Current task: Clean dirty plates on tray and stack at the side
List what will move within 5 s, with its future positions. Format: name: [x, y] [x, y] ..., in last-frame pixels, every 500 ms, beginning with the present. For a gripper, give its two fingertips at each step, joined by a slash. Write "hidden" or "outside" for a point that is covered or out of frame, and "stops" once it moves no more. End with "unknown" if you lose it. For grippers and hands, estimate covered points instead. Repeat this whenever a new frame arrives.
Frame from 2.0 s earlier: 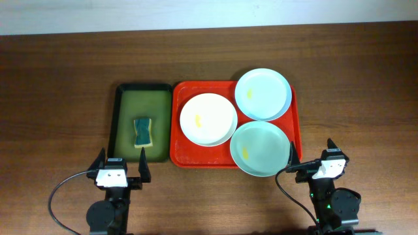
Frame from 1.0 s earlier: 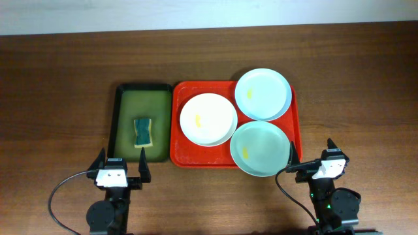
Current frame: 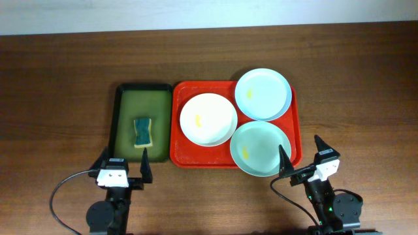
green and yellow sponge: [143, 133] [143, 133] [143, 133] [143, 133] [143, 133] [143, 133] [143, 133] [143, 133] [142, 130] [139, 117] [136, 104]
robot's left gripper: [108, 147]/[143, 148] [88, 129]/[131, 128] [135, 121]/[141, 120] [132, 125]/[145, 123] [133, 127]/[146, 125] [132, 129]/[144, 127] [137, 134]/[147, 132] [138, 133]/[147, 131] [143, 132]/[143, 132] [134, 98]/[134, 98] [134, 100]/[134, 100]
robot's right gripper: [281, 145]/[314, 136] [295, 122]/[333, 116] [241, 111]/[257, 112] [235, 114]/[238, 114] [230, 118]/[236, 117] [232, 119]/[233, 119] [229, 120]/[236, 119] [229, 121]/[229, 121] [224, 121]/[235, 120] [226, 121]/[228, 121] [229, 124]/[229, 124]

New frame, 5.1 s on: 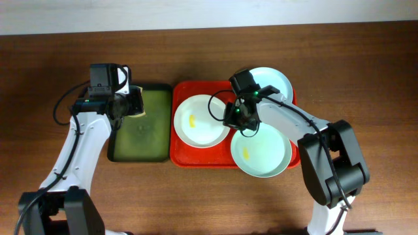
green and yellow sponge: [135, 102] [155, 104] [184, 109] [188, 114] [187, 119] [188, 117] [199, 125] [198, 120] [207, 132] [183, 112] [140, 112]
robot's left gripper: [134, 100]/[134, 100] [135, 105]/[135, 105] [191, 110]/[191, 110] [191, 111]/[191, 111] [191, 119]/[191, 119] [189, 118]/[189, 118] [196, 113]/[196, 113] [195, 112]/[195, 112] [213, 122]/[213, 122] [186, 109]/[186, 109] [140, 109]/[140, 109]
robot's right gripper: [230, 125]/[230, 125] [230, 128]/[230, 128] [228, 127]/[231, 127] [226, 125]/[230, 125] [228, 125]/[228, 125] [228, 125]/[228, 125] [228, 125]/[228, 125] [228, 125]/[228, 125] [228, 125]/[228, 125] [214, 125]/[231, 126] [219, 125]/[234, 125]

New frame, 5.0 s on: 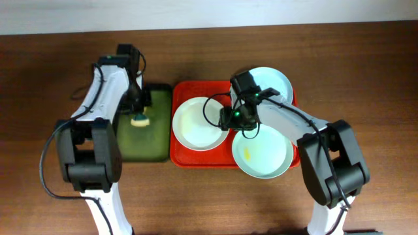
white plate: [201, 124] [201, 124] [196, 123] [165, 111] [138, 105] [146, 110] [153, 115] [198, 107] [317, 90] [326, 107] [329, 108]
robot's left gripper: [140, 109]/[140, 109] [76, 87]/[107, 71] [60, 90]/[91, 70] stops
robot's right gripper: [219, 125]/[234, 125] [223, 125]/[232, 125] [233, 122]/[233, 122] [192, 109]/[192, 109] [158, 90]/[158, 90] [167, 85]/[167, 85] [186, 103]/[186, 103] [206, 96]/[206, 96] [367, 121]/[367, 121] [353, 121]/[353, 122] [339, 112]/[364, 133]

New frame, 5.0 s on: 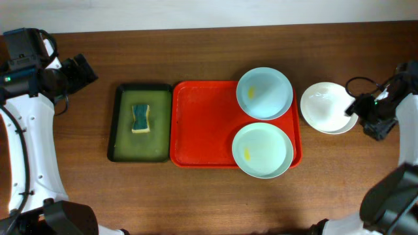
pale green plate: [263, 150] [263, 150] [255, 150] [223, 141] [215, 130] [213, 127] [213, 128] stops
robot's left gripper: [60, 90]/[91, 70] [60, 90]/[91, 70] [60, 90]/[91, 70] [60, 90]/[91, 70] [60, 90]/[91, 70] [60, 90]/[91, 70] [93, 105]/[127, 94] [98, 106]/[132, 98] [135, 108]/[142, 108] [139, 116]/[147, 115] [137, 119]/[144, 118]
robot's right gripper: [345, 114]/[363, 130] [288, 159]/[299, 163] [289, 160]/[290, 160] [231, 142]/[231, 142] [230, 123]/[248, 124] [238, 122]/[245, 122] [238, 124]/[241, 124] [240, 129]/[240, 129] stops

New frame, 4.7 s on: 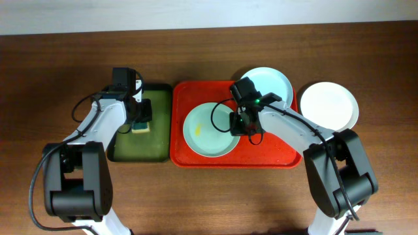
green and yellow sponge: [140, 118] [140, 118] [138, 101] [154, 104] [170, 106] [186, 111] [193, 122] [194, 124] [194, 124] [196, 119] [197, 117]
robot's left gripper: [137, 114]/[147, 113] [141, 120]/[142, 120] [137, 102]/[137, 102] [140, 110]/[140, 110] [160, 105]/[160, 105] [190, 110]/[190, 110] [198, 123]/[198, 123] [196, 113]/[196, 113] [202, 127]/[202, 127] [198, 112]/[198, 112] [216, 121]/[216, 121]

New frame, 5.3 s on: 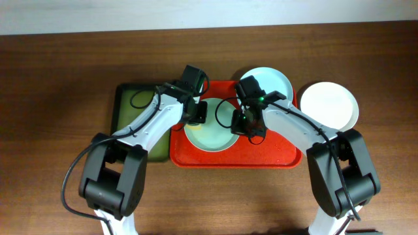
green and yellow sponge: [195, 116] [197, 121] [149, 122] [139, 124] [139, 124] [139, 124] [139, 124] [139, 124] hidden [139, 124] [139, 124]
pale green plate: [212, 125] [212, 125] [212, 125] [212, 125] [213, 124] [208, 122] [169, 112] [152, 106] [148, 101] [181, 102] [264, 81]
robot's left gripper: [196, 115]/[196, 115] [201, 122]/[201, 122] [138, 118]/[138, 118] [104, 86]/[138, 76] [65, 94]/[99, 77] stops
robot's right gripper: [239, 132]/[239, 132] [236, 131]/[242, 132] [232, 130]/[244, 133] [232, 130]/[246, 133] [235, 131]/[239, 132] [240, 120]/[240, 120] [199, 108]/[199, 108] [172, 103]/[172, 103] [168, 100]/[169, 100] [198, 102]/[198, 102] [316, 101]/[316, 101]

